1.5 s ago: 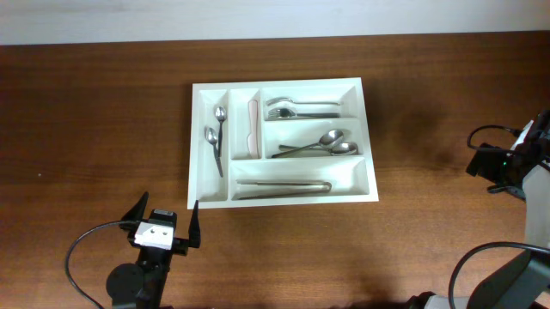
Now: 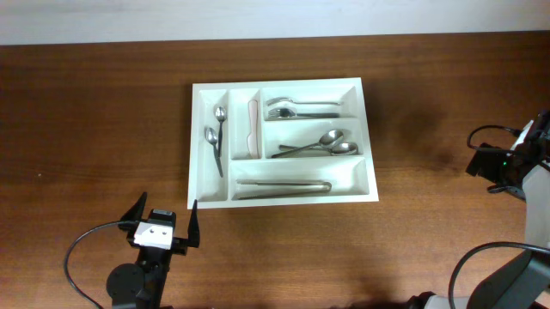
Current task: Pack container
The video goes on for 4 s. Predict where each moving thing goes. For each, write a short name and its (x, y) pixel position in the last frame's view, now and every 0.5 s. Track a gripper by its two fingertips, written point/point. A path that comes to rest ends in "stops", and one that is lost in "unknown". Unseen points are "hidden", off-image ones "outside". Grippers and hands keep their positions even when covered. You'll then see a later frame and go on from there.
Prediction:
robot's right gripper: (478, 168)/(520, 189) (485, 159)/(528, 181) (431, 136)/(480, 144) (410, 170)/(463, 168) (406, 178)/(460, 174) (394, 179)/(443, 176) (385, 189)/(430, 186) stops

